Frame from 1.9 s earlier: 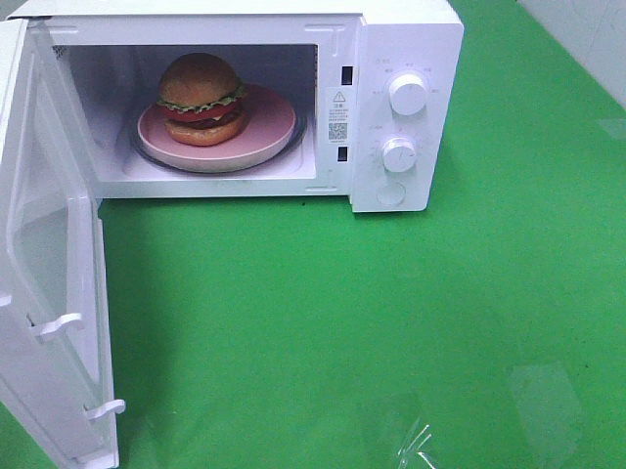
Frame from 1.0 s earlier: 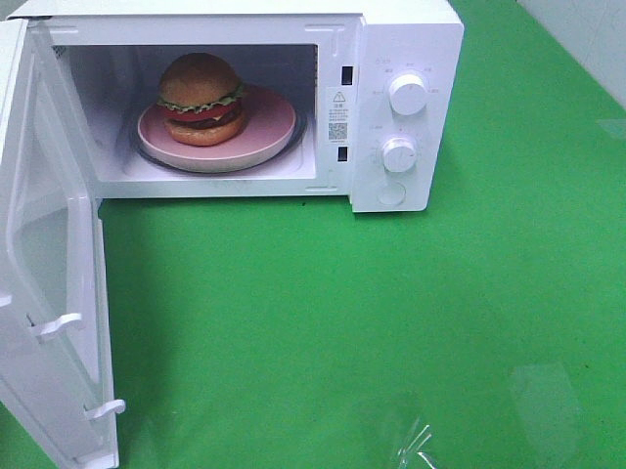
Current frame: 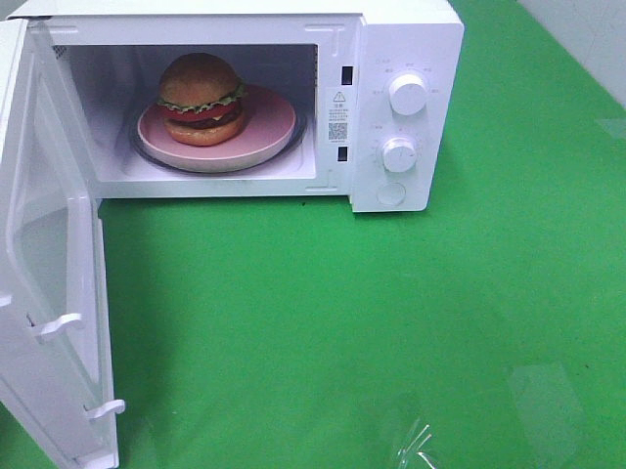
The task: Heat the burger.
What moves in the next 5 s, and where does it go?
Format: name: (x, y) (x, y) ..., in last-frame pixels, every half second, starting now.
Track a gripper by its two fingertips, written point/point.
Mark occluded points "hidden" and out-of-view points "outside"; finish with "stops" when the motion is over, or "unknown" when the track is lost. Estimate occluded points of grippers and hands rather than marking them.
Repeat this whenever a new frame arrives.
white microwave door: (47, 239) (65, 235) (145, 193) (162, 170) (179, 147) (196, 124) stops
left gripper: outside outside (79, 174)/(78, 229) (138, 146)/(147, 195) (197, 119)/(216, 162) (256, 91)/(286, 128) (290, 90)/(316, 128) (311, 106)/(338, 140) (333, 163)/(352, 194) (305, 233)/(299, 284) (194, 235)/(178, 306)

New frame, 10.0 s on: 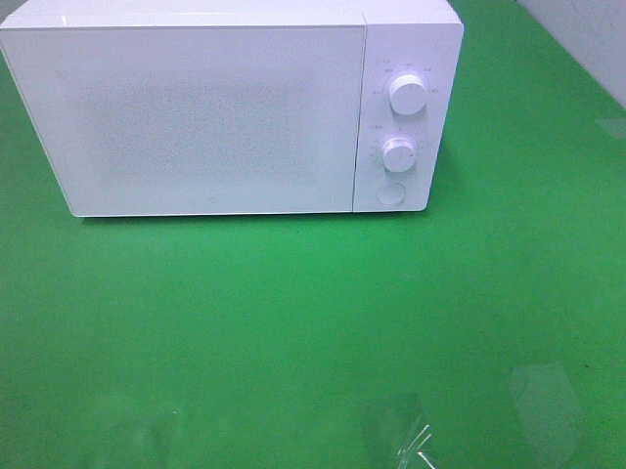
right gripper: outside outside outside outside outside (582, 121)/(614, 111) (551, 130)/(591, 121) (506, 147)/(556, 144) (457, 165)/(516, 169) (414, 167)/(478, 172) (376, 158)/(440, 160)

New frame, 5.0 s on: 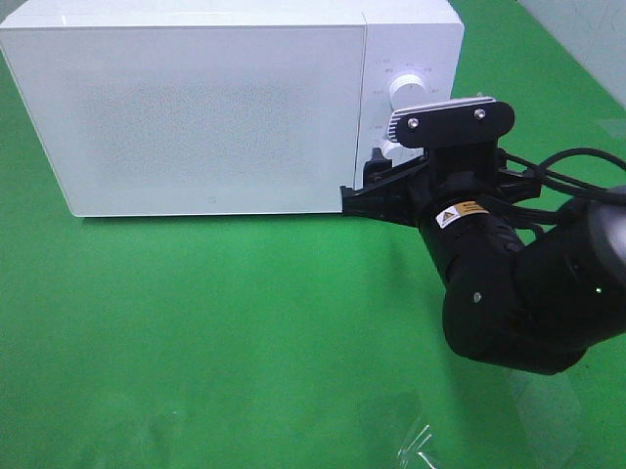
right gripper: (376, 158)/(440, 160) (369, 155)/(432, 156) (363, 152)/(424, 153) (367, 149)/(426, 150) (382, 152)/(414, 153) (382, 152)/(414, 153) (385, 147)/(413, 158) (390, 143)/(407, 167) (396, 141)/(400, 170) stops

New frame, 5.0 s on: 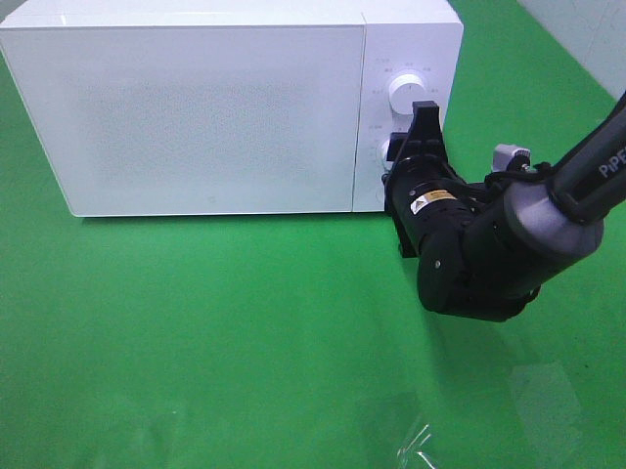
right gripper: (398, 141)/(398, 170) (396, 140)/(397, 174) (412, 127)/(410, 188) (396, 165)/(407, 192) (381, 204)/(405, 197) (378, 243)/(409, 210) (417, 276)/(449, 231) (489, 305)/(525, 270) (561, 320)/(602, 308) outside outside

